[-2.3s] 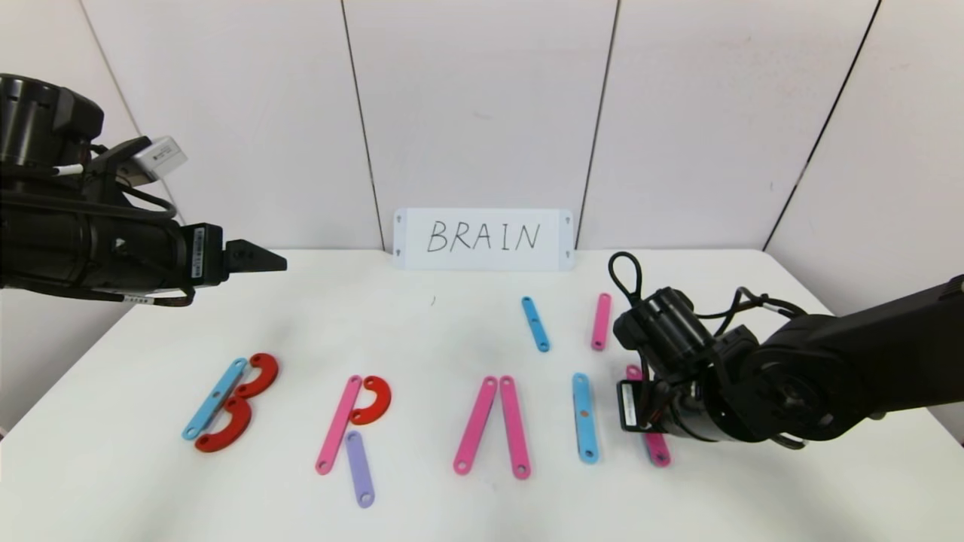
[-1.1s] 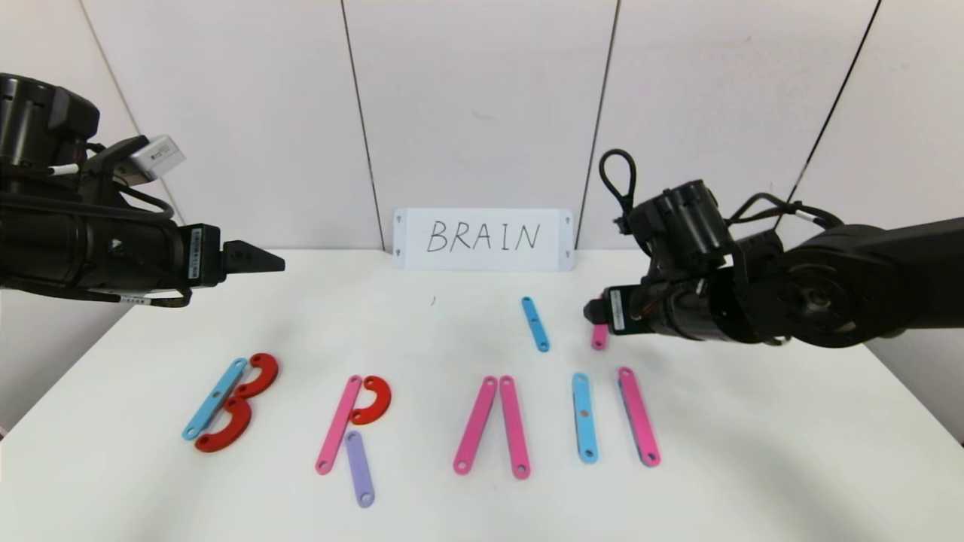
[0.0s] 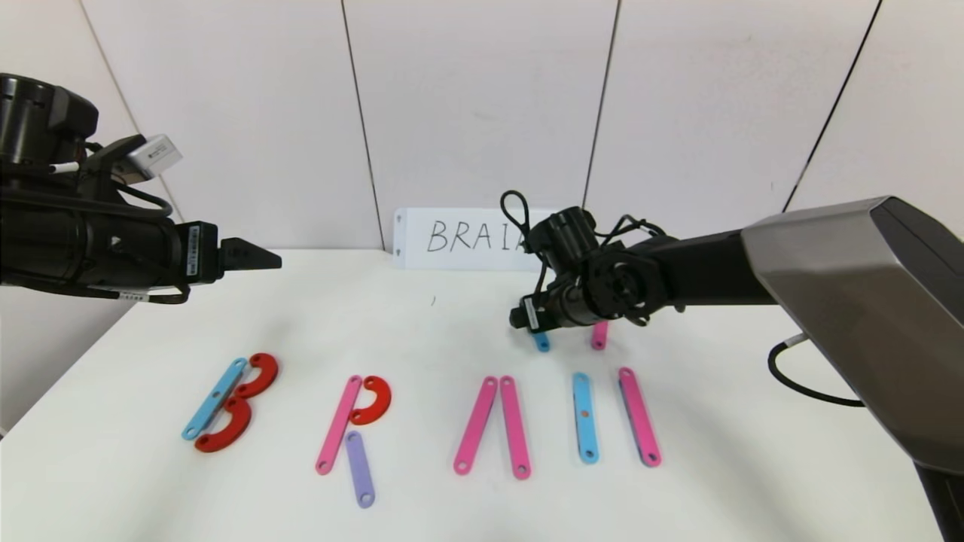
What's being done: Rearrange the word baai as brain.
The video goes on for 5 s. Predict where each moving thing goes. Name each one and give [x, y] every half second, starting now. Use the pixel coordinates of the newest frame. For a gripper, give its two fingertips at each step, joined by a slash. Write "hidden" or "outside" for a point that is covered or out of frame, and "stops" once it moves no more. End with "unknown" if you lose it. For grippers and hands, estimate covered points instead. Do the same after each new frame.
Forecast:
blue plastic strip: [535, 324] [535, 324] [535, 324] [535, 324] [536, 324] [543, 315] [584, 327] [642, 350] [685, 373] [683, 392] [683, 407]
robot's right gripper: [521, 316]/[577, 304] [516, 325]/[571, 311] [515, 329]/[569, 314] [516, 328]/[569, 315] [536, 321]/[555, 317] [544, 314]/[552, 312] [567, 279]/[575, 278] [635, 288]/[644, 286] [690, 373]/[700, 370] [693, 397]/[703, 394] [681, 404]/[690, 402]

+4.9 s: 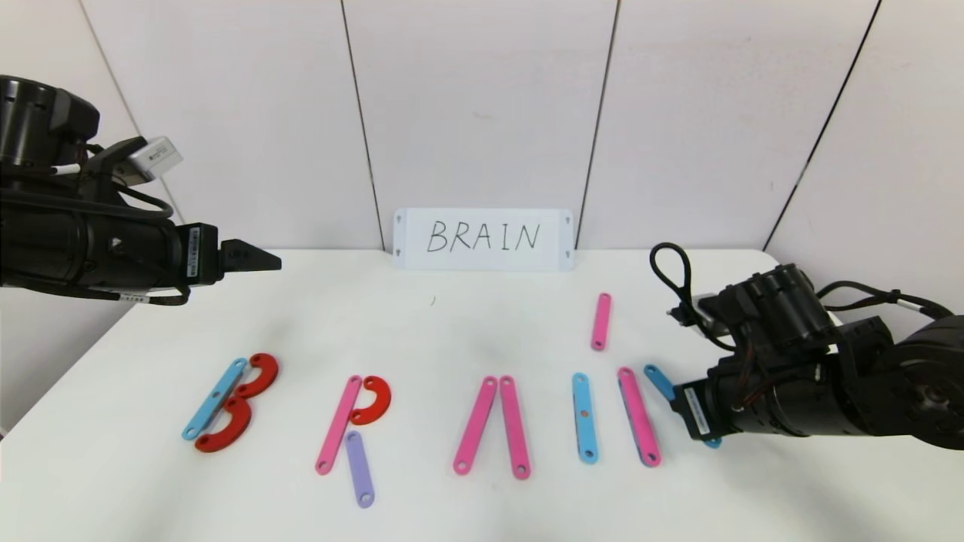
blue plastic strip: [682, 406] [686, 408] [689, 410] [690, 413] [683, 421] [692, 422] [703, 423] [697, 421] [687, 414] stops
robot's right gripper: [682, 400]/[691, 397] [681, 407]/[690, 405] [683, 412]/[692, 410] [689, 408]/[697, 405] [685, 417]/[692, 413] [726, 425]/[731, 419] [715, 422]/[720, 416] [700, 419]/[704, 413] [689, 410]/[694, 405] stops

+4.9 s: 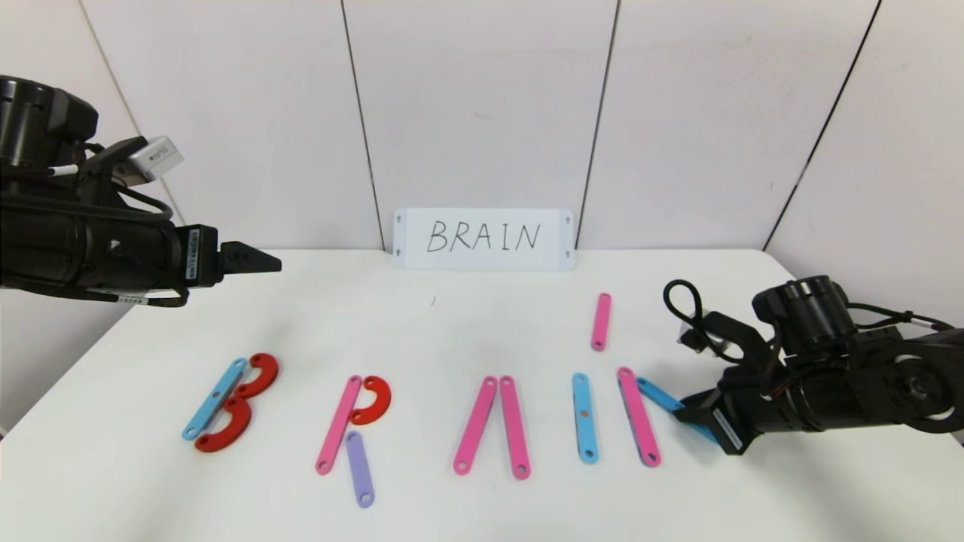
pink plastic strip: [601, 322] [601, 322] [601, 322] [601, 322] [601, 322] [601, 322] [601, 322] [601, 322] [602, 322] [605, 320] [634, 324]
robot's right gripper: [683, 410]/[689, 405] [682, 411]/[687, 406] [675, 417]/[697, 396] [673, 387]/[720, 352] [614, 291]/[676, 286] [582, 288]/[644, 297] [576, 305]/[637, 314] [573, 308]/[632, 318] [577, 312]/[631, 321] [599, 315]/[613, 318] [625, 310]/[634, 311]

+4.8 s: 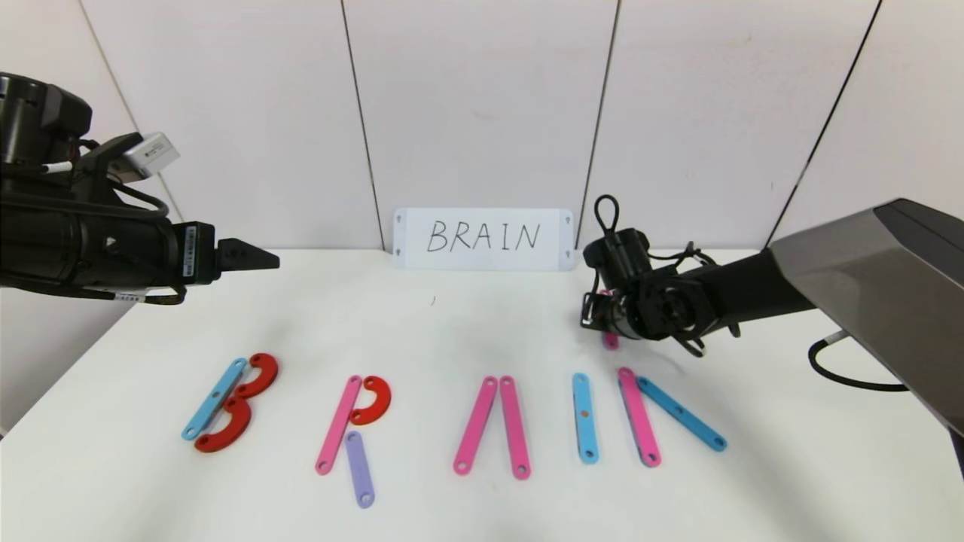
pink plastic strip: [607, 319] [674, 331] [724, 349] [726, 376] [724, 388] [713, 393] stops
robot's left gripper: [198, 271]/[269, 263] [199, 272]/[270, 264] [200, 273]/[270, 265] [200, 274]/[271, 265] [200, 274]/[271, 266] [201, 274]/[271, 265] [201, 273]/[271, 265] [200, 273]/[271, 265] [200, 273]/[271, 265] [200, 274]/[271, 265] [168, 247]/[244, 237]
robot's right gripper: [610, 314]/[618, 316] [669, 298]/[679, 299] [719, 352]/[729, 351] [720, 372]/[730, 371] [715, 384]/[724, 383] [706, 391]/[715, 390] [701, 390]/[710, 389] [697, 392]/[707, 391] [690, 385]/[724, 381] [686, 352]/[754, 349] [760, 239]/[853, 242]

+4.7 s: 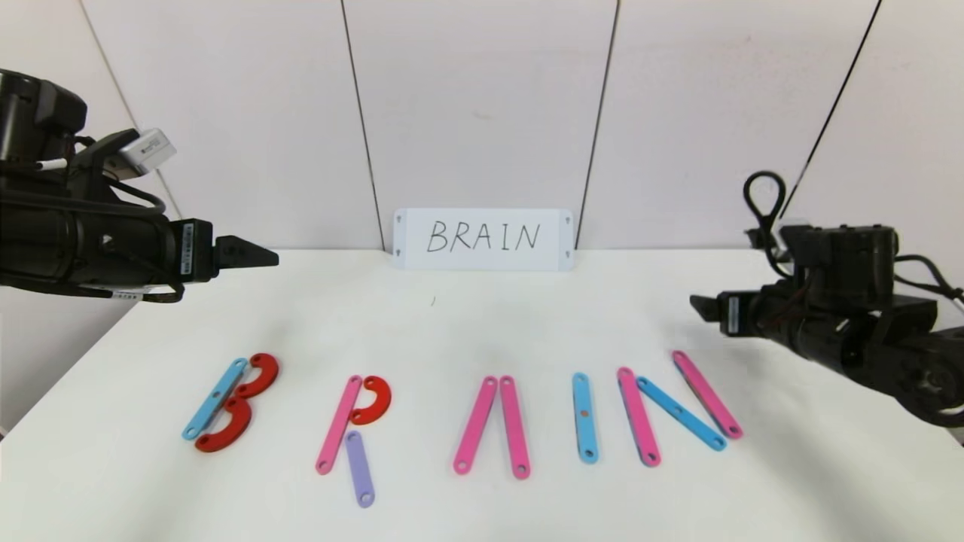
robot's left gripper: [198, 269]/[269, 260] [94, 227]/[182, 214] outside outside outside outside outside outside outside outside outside
robot's right gripper: [703, 299]/[778, 298] [853, 199]/outside outside outside outside outside outside outside outside outside outside

